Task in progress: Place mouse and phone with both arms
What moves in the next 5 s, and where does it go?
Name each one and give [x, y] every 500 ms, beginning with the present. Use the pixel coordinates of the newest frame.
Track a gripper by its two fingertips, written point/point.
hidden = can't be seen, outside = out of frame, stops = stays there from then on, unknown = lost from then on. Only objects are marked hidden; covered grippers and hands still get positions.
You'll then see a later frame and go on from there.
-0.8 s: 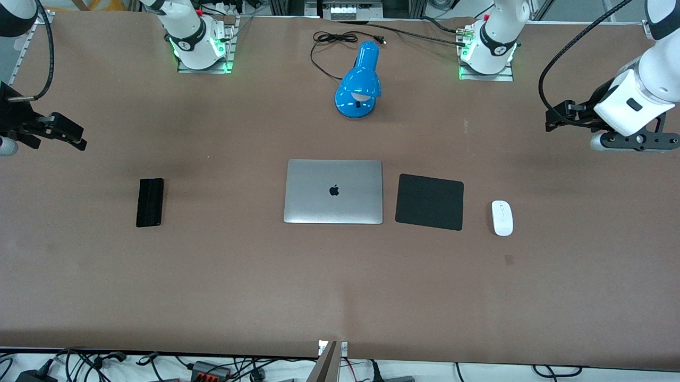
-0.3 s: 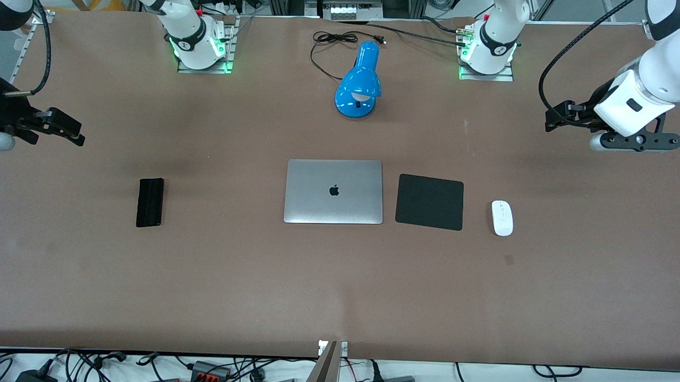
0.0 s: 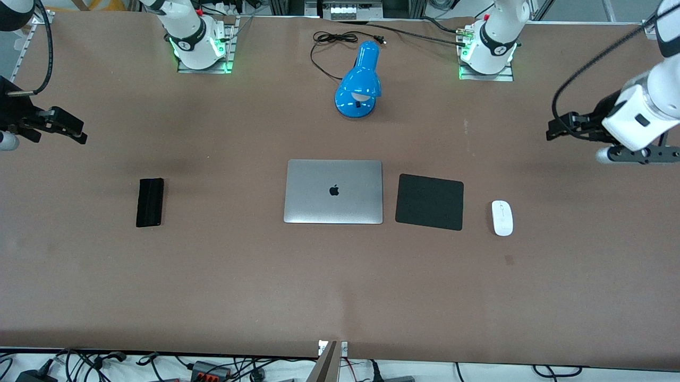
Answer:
black smartphone: [150, 203] [150, 203] [150, 203] [150, 203] [150, 203] [150, 203] [150, 203] [149, 203] [157, 203] [183, 202] [240, 197]
white computer mouse: [501, 218] [501, 218] [501, 218] [501, 218] [500, 218] [500, 218] [500, 218] [472, 206] [445, 198] [431, 197] [431, 198]
robot's left gripper: [548, 136]/[587, 137] [536, 181]/[572, 182] [504, 213]/[534, 215] [489, 219]/[517, 221] [485, 217]/[512, 219] [487, 217]/[513, 219] [490, 217]/[508, 219] [464, 205]/[481, 207] [425, 195]/[443, 198] [422, 196]/[439, 198] [425, 196]/[453, 200]
robot's right gripper: [41, 139]/[83, 141] [69, 160]/[106, 161] [106, 184]/[138, 185] [127, 188]/[154, 190] [132, 191]/[158, 193] [135, 194]/[161, 197] [134, 197]/[161, 199] [137, 198]/[163, 200] [139, 198]/[161, 200] [170, 201]/[194, 200] [236, 193]/[259, 194]

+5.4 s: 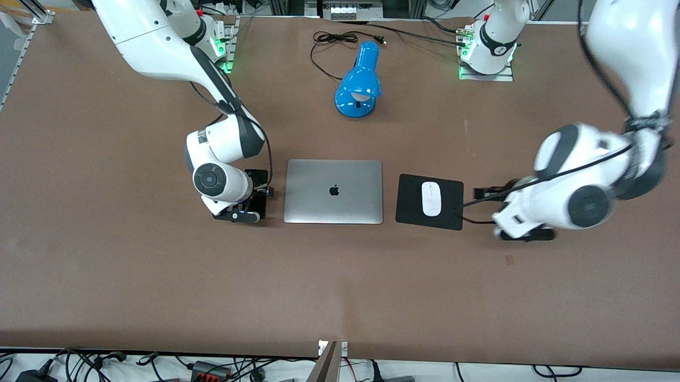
robot's left gripper: [480, 191]/[513, 191] [539, 148]/[578, 142] [536, 145]/[576, 139] [547, 147]/[587, 143] [558, 132]/[599, 137] [554, 131]/[595, 132] stops
robot's right gripper: [243, 190]/[265, 192] [247, 189]/[269, 192] [242, 193]/[269, 196] [186, 192]/[221, 196] [93, 194]/[132, 200] [25, 185]/[69, 187] [18, 174]/[63, 174] [48, 160]/[88, 159] [44, 154]/[85, 153] [47, 154]/[88, 153] [39, 147]/[81, 147]

